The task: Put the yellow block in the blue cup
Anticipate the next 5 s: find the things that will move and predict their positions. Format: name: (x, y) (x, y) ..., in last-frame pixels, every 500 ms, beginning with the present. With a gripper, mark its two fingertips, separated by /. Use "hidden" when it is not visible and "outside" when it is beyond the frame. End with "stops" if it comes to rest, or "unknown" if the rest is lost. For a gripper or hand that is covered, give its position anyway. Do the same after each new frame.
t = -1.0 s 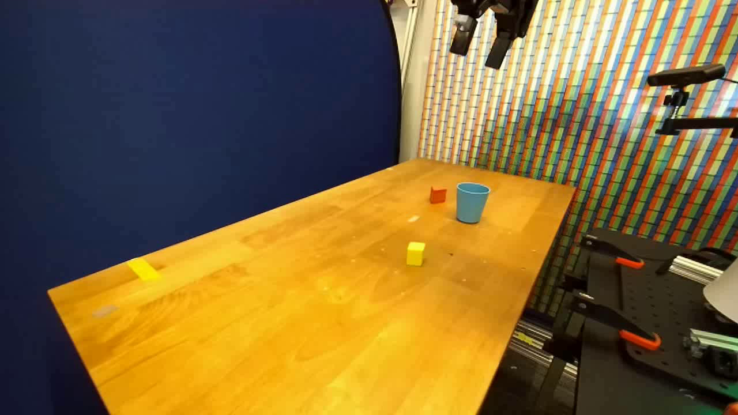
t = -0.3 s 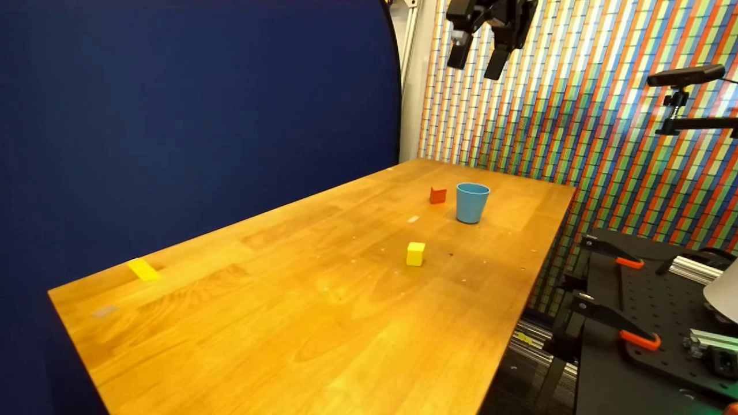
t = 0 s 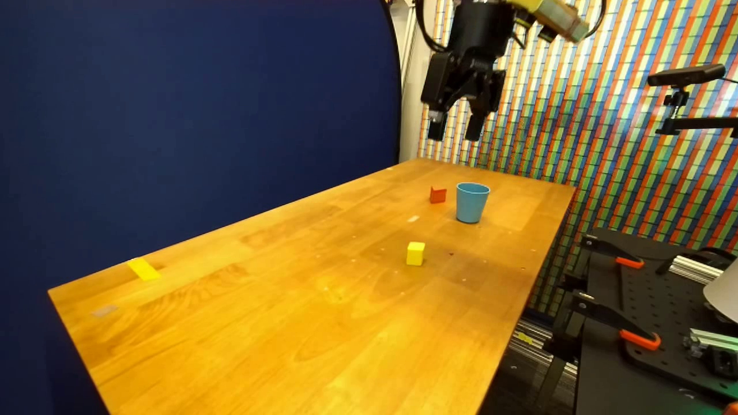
yellow block: (415, 254) (415, 254) (415, 254) (413, 254) (406, 245) (418, 179) (454, 171) (477, 171) hidden hidden hidden
gripper: (470, 139)/(436, 139) (435, 215)/(401, 224) (426, 242)/(392, 257) (425, 254)/(393, 267) (415, 258)/(395, 262) (423, 186)/(404, 186) (462, 178)/(443, 176) (487, 183)/(468, 182) (490, 177)/(471, 175) (493, 177)/(461, 174) (474, 161)/(435, 157)

